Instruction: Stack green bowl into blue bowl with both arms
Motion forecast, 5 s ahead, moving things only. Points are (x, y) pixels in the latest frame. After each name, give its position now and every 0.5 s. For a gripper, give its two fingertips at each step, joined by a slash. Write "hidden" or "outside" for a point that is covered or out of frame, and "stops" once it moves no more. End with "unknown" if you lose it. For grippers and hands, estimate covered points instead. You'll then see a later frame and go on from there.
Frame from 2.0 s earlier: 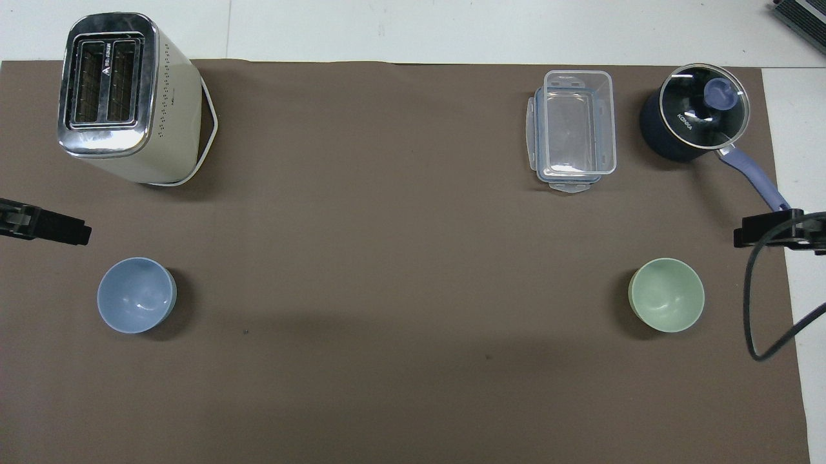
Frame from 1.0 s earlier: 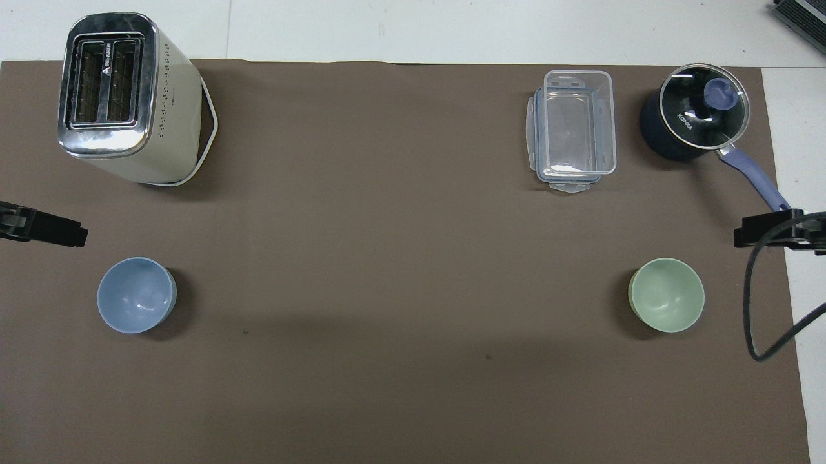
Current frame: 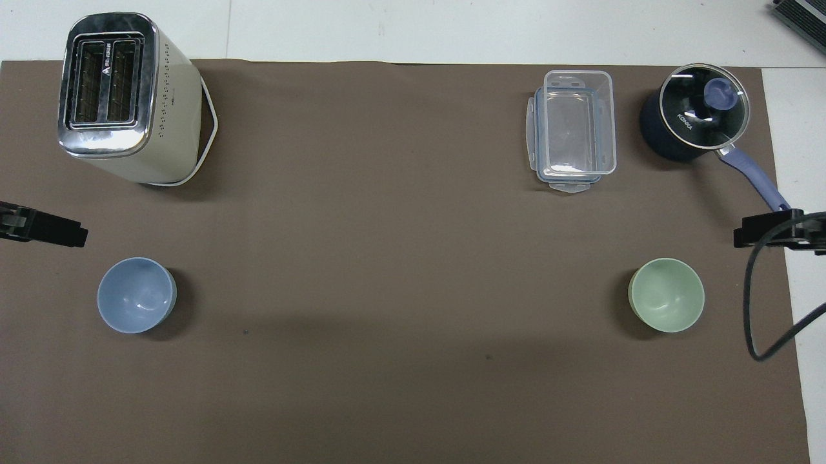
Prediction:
robot's left gripper: (75, 236)/(5, 224) (76, 236)/(5, 224) (76, 240)/(6, 228) (75, 239)/(4, 228) (61, 232)/outside (24, 240)/outside (32, 253)/outside (45, 268)/outside (66, 280)/(18, 269) (80, 283)/(35, 274) (107, 284)/(75, 280)

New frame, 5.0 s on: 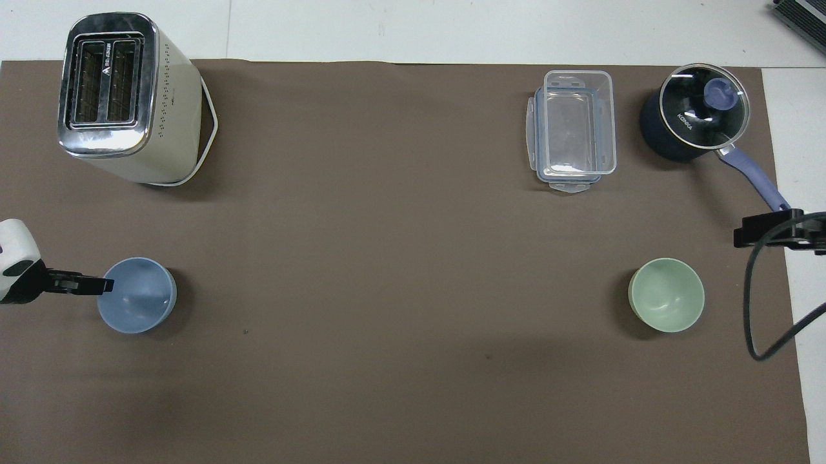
blue bowl: (136, 295) (136, 295) (138, 288) (136, 285) (180, 280) (354, 293) (379, 290) (409, 290) (417, 295) stops
robot's left gripper: (107, 284)/(76, 279) (117, 283)/(92, 280) (108, 283)/(106, 283) (103, 278)/(102, 278) (202, 277)/(201, 277) (315, 292)/(313, 293) (365, 288)/(363, 289) (378, 292)/(376, 292) (391, 296)/(370, 298) (354, 284)/(304, 283) (231, 273)/(174, 265)

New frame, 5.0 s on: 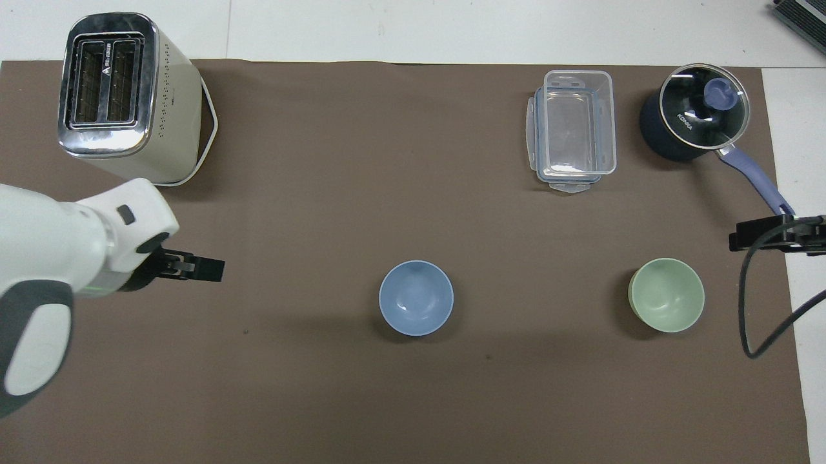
green bowl: (666, 295) (666, 295) (666, 295) (666, 295) (666, 295) (660, 286) (644, 266) (569, 264) (488, 277) (428, 292) (421, 295)
robot's left gripper: (219, 270)/(162, 262) (94, 229)/(23, 221) (70, 212)/outside (71, 222)/outside stops
robot's right gripper: (809, 246)/(736, 242) (770, 257)/(706, 255) (753, 268)/(699, 270) (719, 271)/(671, 272) (710, 278)/(670, 280) (690, 277)/(685, 277) (706, 254)/(703, 254) (594, 254)/(592, 254) (491, 268)/(489, 268) (467, 281)/(465, 281) (459, 284)/(456, 285)

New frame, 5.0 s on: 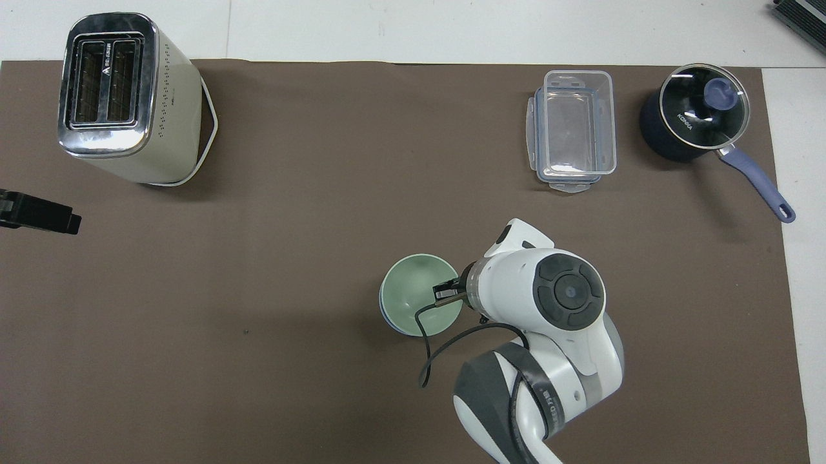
robot's right gripper: (459, 284)/(457, 285) (457, 284)/(455, 284) (455, 285)/(453, 286) (454, 282)/(452, 283) (451, 285)/(448, 286) (459, 282)/(439, 287) (486, 267)/(438, 279) (567, 238)/(513, 243) (699, 224)/(637, 216) (809, 230)/(737, 214) (818, 229)/(744, 219)

